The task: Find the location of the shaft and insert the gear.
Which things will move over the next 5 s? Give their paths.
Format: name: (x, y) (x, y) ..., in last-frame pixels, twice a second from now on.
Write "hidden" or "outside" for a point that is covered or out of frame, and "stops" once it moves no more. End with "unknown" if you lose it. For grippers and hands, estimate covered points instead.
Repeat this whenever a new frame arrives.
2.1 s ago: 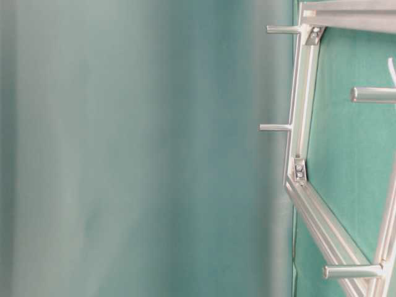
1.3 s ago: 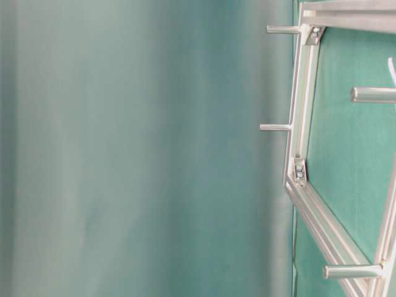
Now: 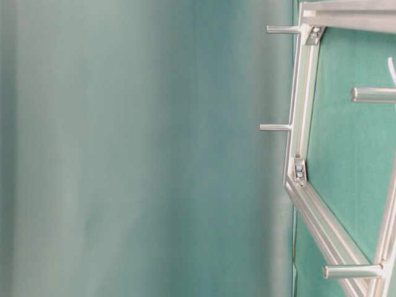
large blue plastic gear: hidden hidden hidden hidden hidden hidden hidden hidden (311, 1) (316, 46) (330, 63)
robot's right gripper: outside outside outside outside outside outside outside outside outside (269, 35) (278, 68)

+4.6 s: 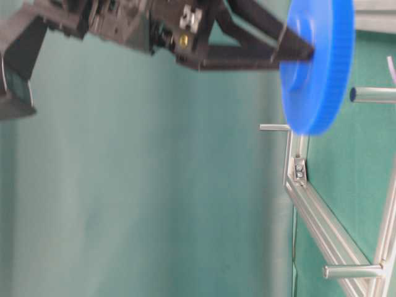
large blue plastic gear: (317, 54) (333, 65) (346, 73) (349, 73) (356, 85) (360, 105) (355, 119) (345, 110) (336, 88) (345, 84) (353, 86)
robot's right gripper: (269, 46) (283, 68) (293, 68) (299, 65) (309, 71) (320, 99) (310, 108) (304, 94) (296, 61) (302, 59) (313, 66)

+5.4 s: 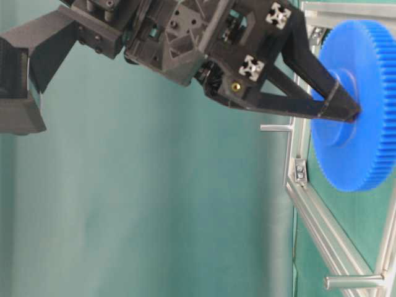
large blue plastic gear: (357, 106) (357, 106) (357, 106) (357, 105) (357, 105) (358, 105) (381, 96) (395, 92) stops
robot's right gripper: (314, 90) (314, 88) (315, 86) (315, 84) (316, 83) (319, 78) (345, 68) (363, 63) (375, 63) (375, 65) (364, 71)

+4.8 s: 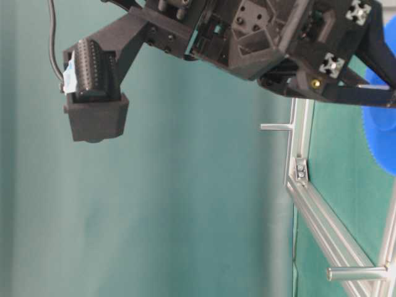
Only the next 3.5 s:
robot's right gripper: (374, 68) (328, 71) (286, 69) (247, 46) (204, 23) (199, 14) (203, 11) (210, 7)

